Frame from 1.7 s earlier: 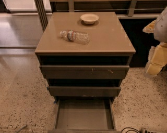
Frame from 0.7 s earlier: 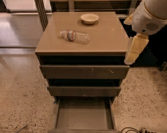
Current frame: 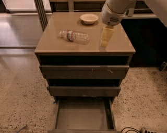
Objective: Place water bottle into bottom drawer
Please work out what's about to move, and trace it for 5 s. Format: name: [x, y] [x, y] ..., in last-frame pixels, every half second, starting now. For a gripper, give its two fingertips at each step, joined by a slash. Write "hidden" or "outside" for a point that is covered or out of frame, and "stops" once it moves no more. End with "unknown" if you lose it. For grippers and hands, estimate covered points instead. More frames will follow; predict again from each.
gripper with yellow fingers: [102, 49]/[100, 15] [98, 47]/[95, 14] [94, 45]/[89, 14] [87, 46]/[82, 18] [85, 48]/[80, 24] [85, 50]/[79, 26] [83, 48]/[77, 24] [80, 45]/[75, 24] [78, 43]/[75, 30] [78, 42]/[75, 31] [78, 41]/[76, 31]

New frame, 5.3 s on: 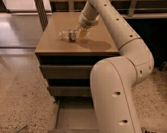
clear plastic water bottle: [76, 36] [80, 31] [83, 38] [83, 48] [83, 50] [90, 58] [94, 70] [93, 76] [93, 86] [94, 99] [93, 109]
gripper with yellow fingers: [79, 41]/[76, 30] [83, 36]/[81, 25] [87, 43]/[83, 32] [87, 52]/[83, 41] [88, 54]/[84, 43] [95, 62]/[90, 50] [99, 76]/[94, 64] [97, 81]/[93, 69] [97, 91]/[93, 80] [97, 104]/[94, 93] [96, 114]/[93, 104]

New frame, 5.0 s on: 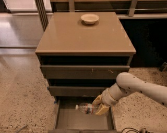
clear plastic water bottle: [93, 109] [92, 111] [91, 123] [89, 126] [87, 127] [86, 124] [83, 117] [82, 116] [82, 115] [81, 118] [80, 119]
gripper with yellow fingers: [96, 114]/[93, 104] [96, 115]/[93, 105] [94, 128]/[92, 117] [91, 131]/[90, 121] [89, 132]/[88, 121] [88, 129]/[87, 119] [85, 122]/[85, 112] [84, 120]/[84, 111] [84, 120]/[83, 112] [83, 122]/[82, 113] [82, 123]/[82, 114]

